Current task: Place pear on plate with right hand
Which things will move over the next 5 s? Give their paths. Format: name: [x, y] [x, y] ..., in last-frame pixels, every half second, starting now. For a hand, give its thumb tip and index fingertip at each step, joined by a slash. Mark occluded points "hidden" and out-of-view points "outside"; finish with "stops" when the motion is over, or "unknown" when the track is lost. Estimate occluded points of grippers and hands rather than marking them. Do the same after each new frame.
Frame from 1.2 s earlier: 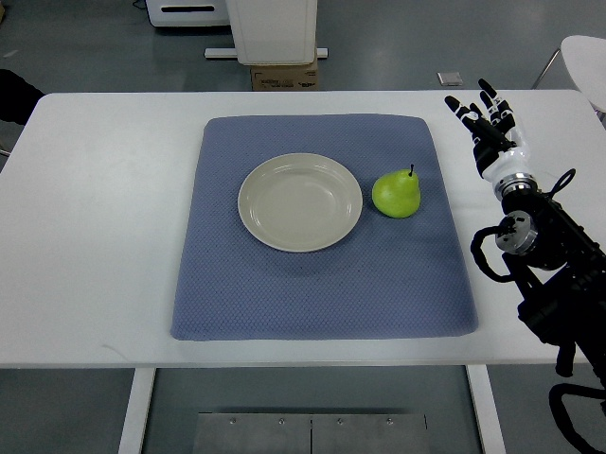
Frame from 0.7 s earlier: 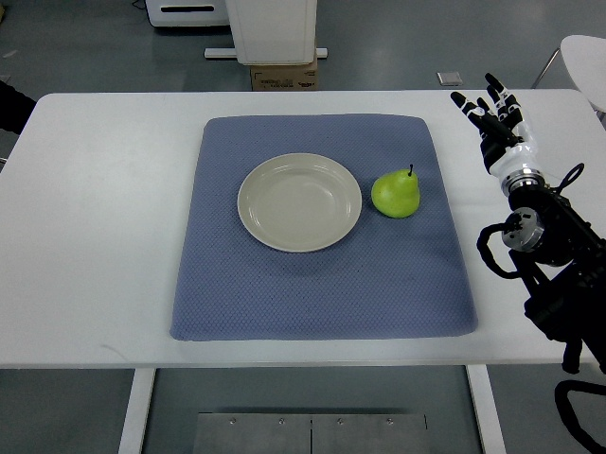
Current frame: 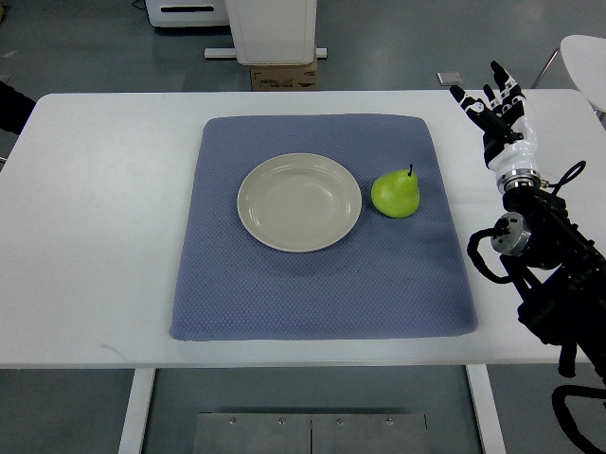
green pear: [396, 194] [396, 194] [396, 194] [396, 194] [396, 194] [396, 194] [396, 194] [394, 194] [392, 193] [393, 177] [365, 134]
right robot hand: [452, 87]/[492, 62] [439, 96]/[478, 68] [426, 104]/[463, 72] [422, 111]/[458, 76] [400, 136]/[432, 93] [388, 154]/[416, 103] [378, 177]/[402, 123] [371, 196]/[392, 142] [363, 207]/[380, 155] [368, 189]/[383, 145] [338, 149]/[352, 101]

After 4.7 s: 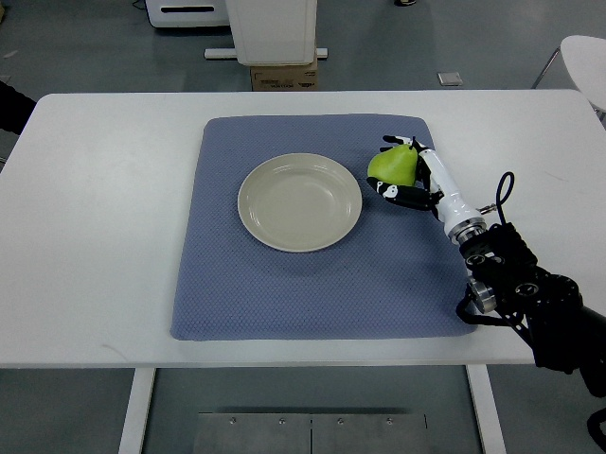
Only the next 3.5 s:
green pear: [393, 168] [349, 115] [318, 142] [300, 172] [299, 196] [282, 214] [286, 224] [287, 225]
right robot hand: [367, 180]/[383, 138] [321, 132]/[335, 81] [293, 161]/[299, 110] [276, 193]/[277, 142] [279, 215]/[280, 163] [283, 224]/[286, 159] [293, 206]/[301, 140] [350, 162]/[372, 106]

